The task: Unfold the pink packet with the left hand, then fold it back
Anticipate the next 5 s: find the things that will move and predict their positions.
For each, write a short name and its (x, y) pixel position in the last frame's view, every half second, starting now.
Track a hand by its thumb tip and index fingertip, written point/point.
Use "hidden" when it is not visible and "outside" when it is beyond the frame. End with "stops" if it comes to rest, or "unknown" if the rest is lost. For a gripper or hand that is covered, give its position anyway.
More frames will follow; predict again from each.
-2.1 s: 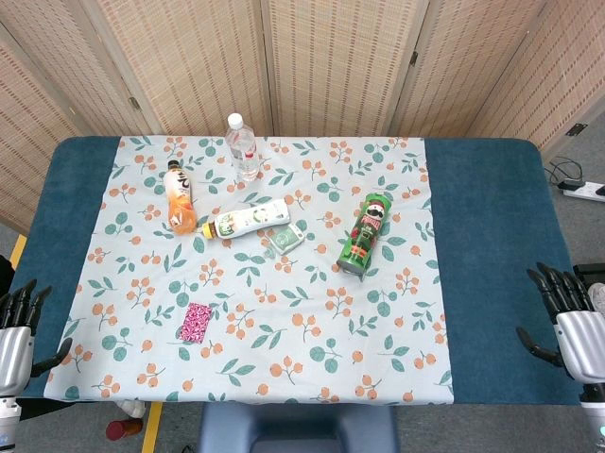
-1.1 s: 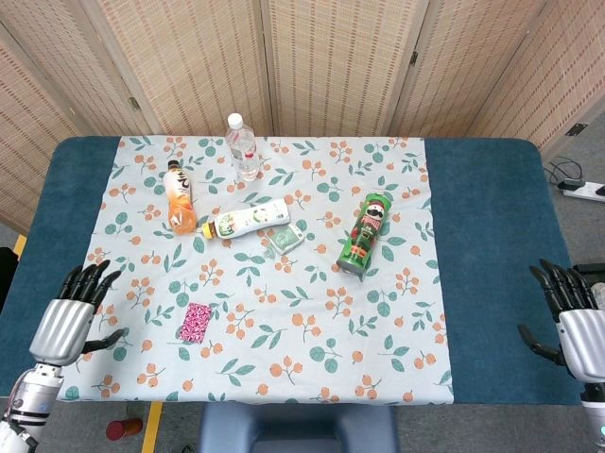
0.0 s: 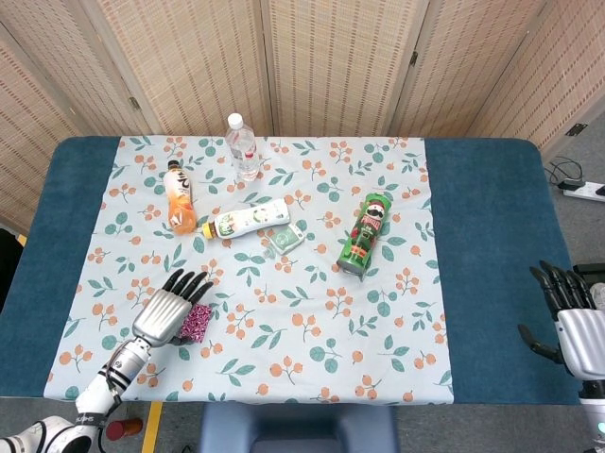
pink patterned card: (196, 323) (196, 323) (197, 317) (198, 310) (198, 310) (198, 310) (202, 301) (204, 291) (206, 284) stops
left robot hand: (191, 341)/(212, 283) (192, 342)/(214, 287) (192, 333)/(210, 280) (191, 321)/(208, 264) (191, 330)/(208, 273) (193, 334)/(210, 277) (198, 324)/(211, 269) (200, 312)/(212, 257) (202, 303)/(211, 247) (206, 304)/(213, 249) (213, 312)/(215, 261)
right robot hand: (520, 326)/(530, 267) (523, 327)/(534, 269) (526, 327)/(537, 269) (528, 327)/(541, 270) (527, 327)/(540, 269) (530, 328)/(542, 271) (530, 328)/(543, 271) stops

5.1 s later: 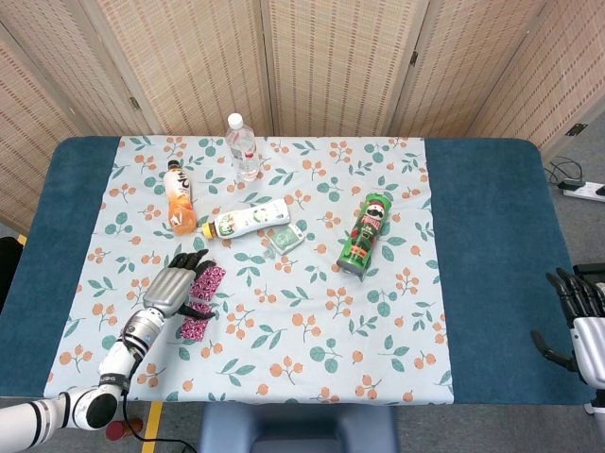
pink patterned card: (207, 282) (207, 282) (207, 282) (202, 281) (187, 278) (175, 276) (171, 274) stops
left robot hand: (215, 314)/(216, 263) (232, 307)/(223, 276) (233, 304)/(223, 279) (226, 303)/(214, 278) (211, 299)/(197, 276) (199, 296)/(186, 272) (203, 320)/(191, 284) (201, 342)/(197, 296) (197, 345)/(198, 299) (194, 344)/(199, 299) (193, 342)/(198, 298)

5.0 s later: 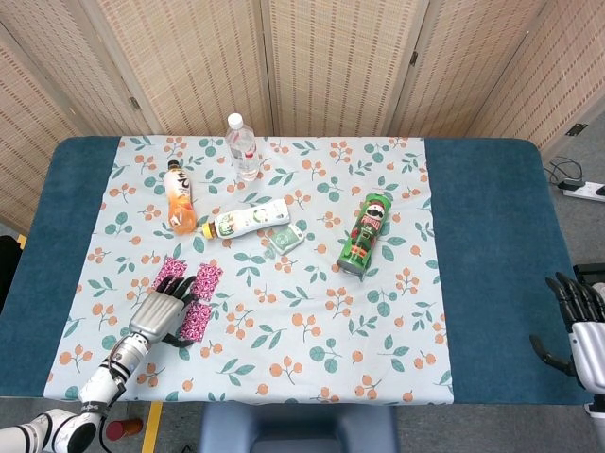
pink patterned card: (196, 323) (196, 323) (188, 322) (175, 302) (168, 280) (165, 275) (162, 274) (166, 274) (167, 275) hidden hidden
left robot hand: (193, 342)/(198, 298) (192, 342)/(199, 301) (181, 341)/(194, 300) (169, 323)/(181, 280) (163, 301)/(175, 259) (164, 294)/(179, 253) (161, 292)/(175, 252) (157, 290)/(171, 251) (166, 294)/(182, 251) (181, 299)/(196, 255) (192, 302)/(205, 258)
right robot hand: (531, 336)/(546, 278) (532, 336)/(547, 278) (531, 335)/(546, 277) (532, 335)/(547, 277) (531, 337)/(546, 278) (531, 339)/(547, 281) (531, 340)/(547, 282) (532, 340)/(548, 282) (534, 340)/(551, 282) (538, 339)/(556, 282) (541, 339)/(560, 282)

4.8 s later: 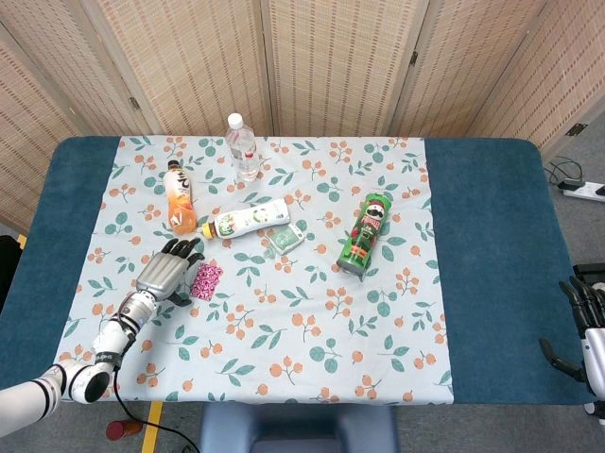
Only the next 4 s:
pink patterned card: (206, 282) (206, 282) (206, 282) (206, 283) (205, 284) (199, 284) (186, 281) (173, 278) (167, 275)
left robot hand: (191, 302)/(204, 258) (194, 301)/(205, 259) (197, 301)/(209, 260) (199, 301)/(211, 262) (199, 302)/(210, 264) (194, 303)/(205, 263) (180, 301)/(192, 259) (164, 297)/(179, 257) (157, 294)/(175, 254)

